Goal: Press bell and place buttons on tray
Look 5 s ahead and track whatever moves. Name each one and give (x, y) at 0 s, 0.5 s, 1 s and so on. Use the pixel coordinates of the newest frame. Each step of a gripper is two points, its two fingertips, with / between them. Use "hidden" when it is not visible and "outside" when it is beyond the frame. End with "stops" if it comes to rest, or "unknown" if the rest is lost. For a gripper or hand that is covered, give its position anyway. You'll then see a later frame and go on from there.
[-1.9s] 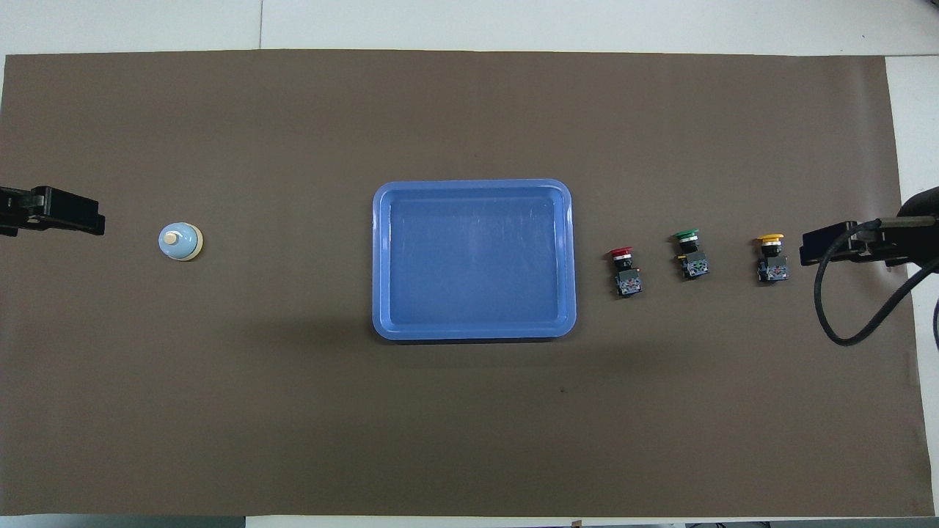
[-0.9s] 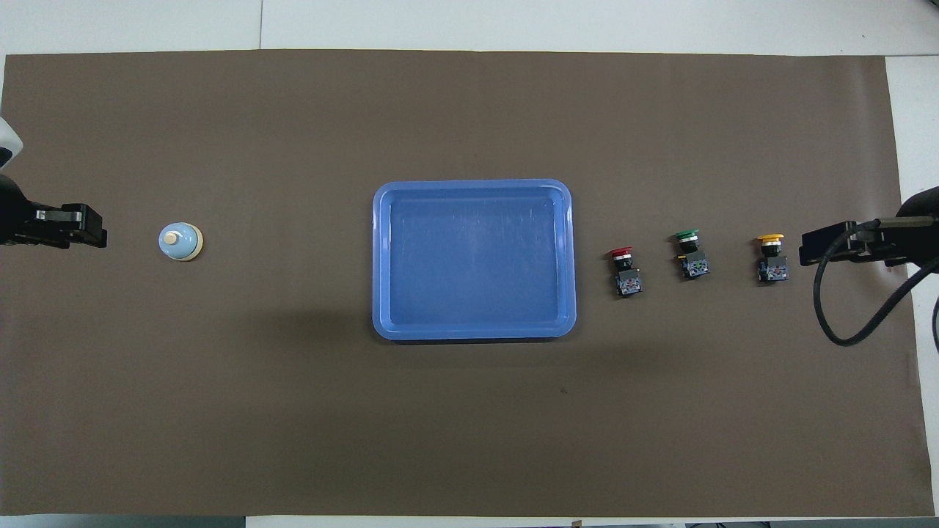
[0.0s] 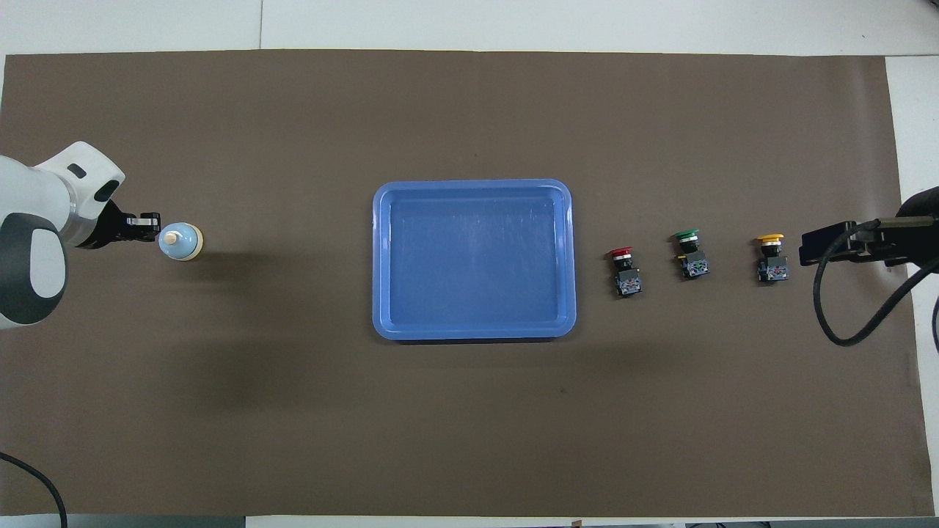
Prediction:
robot's left gripper: (147, 234)/(147, 234) (165, 240)/(164, 240) (161, 242)/(159, 242) (113, 218)/(55, 223) (92, 233)/(13, 237) (95, 235)/(16, 239) stops
robot's right gripper: (885, 256)/(806, 256) (885, 256)/(806, 256) (885, 256)/(806, 256) (888, 256)/(808, 255) (911, 260)/(833, 259) (875, 255)/(808, 253) (835, 268)/(776, 265) (818, 273)/(762, 270) (815, 280)/(761, 277) (814, 282)/(763, 280) (791, 281)/(761, 281)

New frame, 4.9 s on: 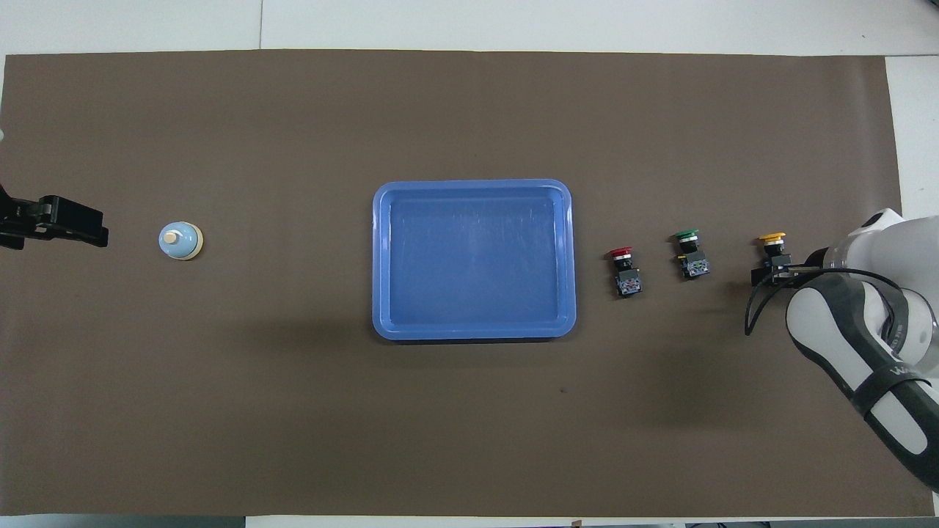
yellow push button: (775, 257) (779, 257) (779, 255) (776, 251) (772, 226) (636, 216) hidden (530, 260) stops
robot's right gripper: (796, 282)/(762, 281) (796, 280)/(752, 280) (795, 277)/(745, 278) (784, 267)/(762, 267) (787, 247)/(763, 248) (642, 237)/(617, 236) (539, 270)/(516, 269) (547, 274)/(511, 271) (645, 227)/(588, 227) (738, 221)/(684, 231) (719, 249)/(669, 258)

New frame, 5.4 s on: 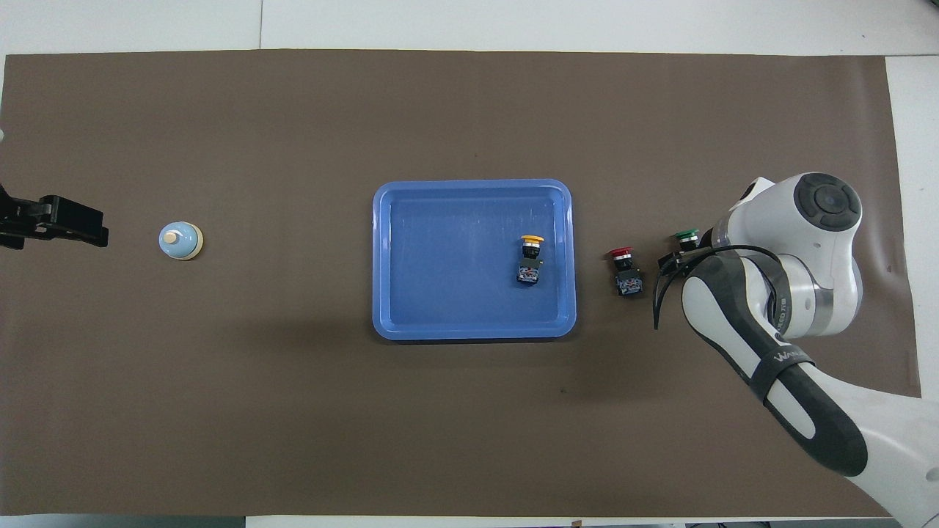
green push button: (691, 254) (687, 248) (619, 227) hidden hidden hidden hidden (484, 270) stops
robot's right gripper: (713, 261)/(667, 269) (696, 259)/(675, 263) (601, 249)/(577, 250) (503, 286)/(480, 285) (493, 286)/(470, 286) (493, 285)/(471, 284) (513, 281)/(462, 278) (618, 234)/(563, 242) (660, 252)/(612, 264) (656, 260)/(608, 272) (651, 268)/(604, 274)

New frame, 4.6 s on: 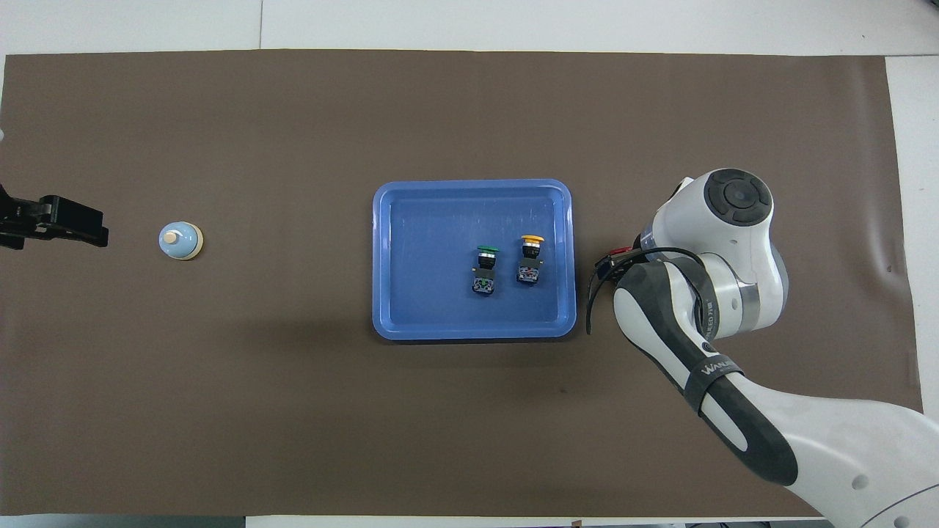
red push button: (625, 271) (624, 271) (621, 264) (609, 241) hidden hidden hidden (439, 268) stops
robot's right gripper: (655, 263)/(608, 274) (651, 269)/(603, 274) (629, 275)/(608, 277) (609, 238)/(585, 243) (498, 256)/(474, 256) (458, 271)/(435, 270) (467, 273)/(424, 270) (555, 226)/(494, 220) (795, 206)/(726, 210) (919, 229)/(838, 234) (886, 249)/(809, 256)

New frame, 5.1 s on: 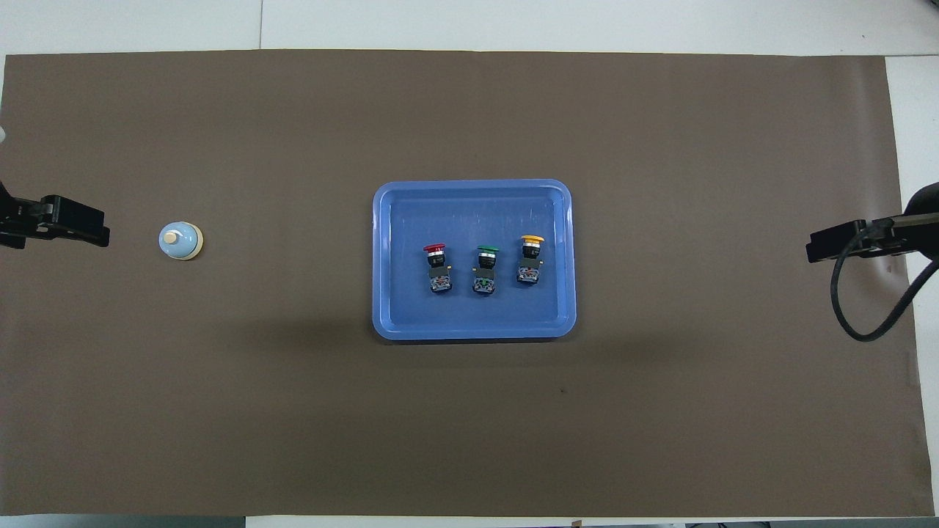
robot's left gripper: (100, 237)/(20, 240) (99, 233)/(20, 236) (99, 232)/(20, 235) (99, 232)/(20, 235) (113, 238)/(62, 241) (126, 252)/(126, 252) (161, 242)/(160, 242) (167, 238)/(166, 238) (166, 237)/(165, 237) (112, 237)/(95, 238) (91, 269)/(15, 272)

